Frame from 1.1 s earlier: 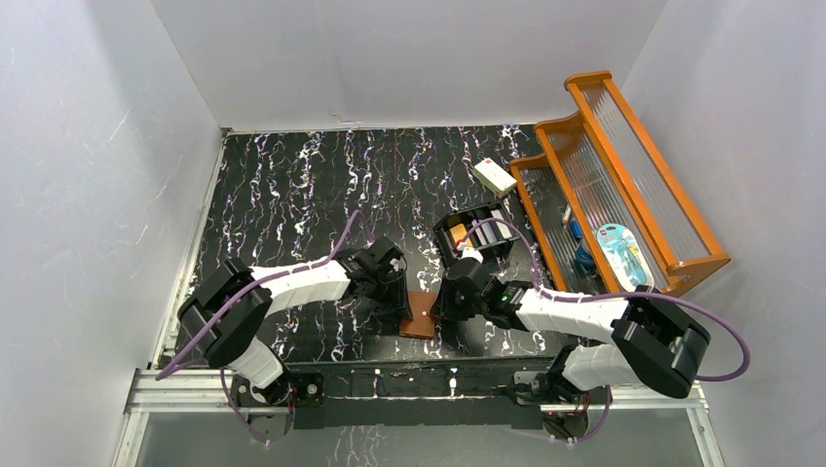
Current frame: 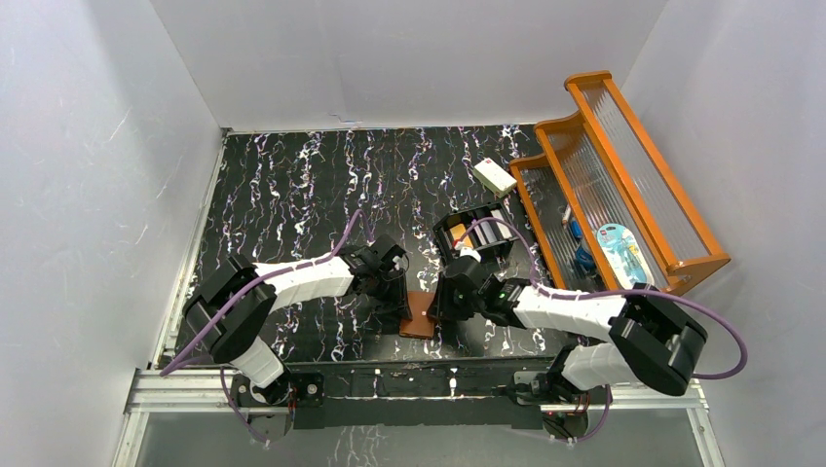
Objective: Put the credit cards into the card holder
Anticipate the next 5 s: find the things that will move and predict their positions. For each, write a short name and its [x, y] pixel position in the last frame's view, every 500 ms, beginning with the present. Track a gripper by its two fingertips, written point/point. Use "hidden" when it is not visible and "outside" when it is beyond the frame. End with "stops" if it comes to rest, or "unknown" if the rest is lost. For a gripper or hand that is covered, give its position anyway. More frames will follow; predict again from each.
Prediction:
robot's left gripper: [402, 318]/[409, 317] [402, 318]/[409, 317] [402, 318]/[409, 317] [402, 318]/[409, 317] [402, 319]/[409, 317] [402, 319]/[409, 317] [402, 319]/[409, 317] [402, 318]/[409, 317] [401, 318]/[409, 317] [383, 288]/[394, 284] [354, 282]/[368, 278]

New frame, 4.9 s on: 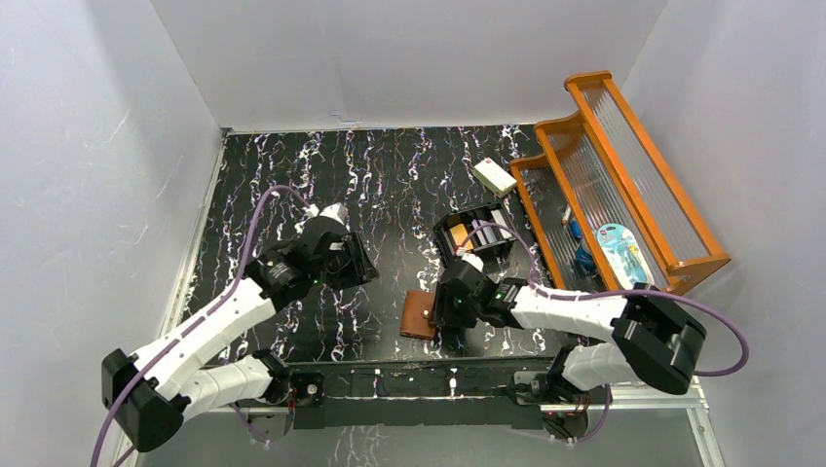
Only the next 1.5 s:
brown leather card holder: [419, 315] [390, 308] [377, 304] [377, 304]
robot's left gripper: [363, 277]/[377, 273] [325, 281]/[361, 273] [286, 254]/[321, 252] [280, 261]/[315, 258]
robot's right gripper: [430, 319]/[446, 321] [376, 302]/[393, 301] [395, 253]/[429, 245] [410, 249]/[444, 243]

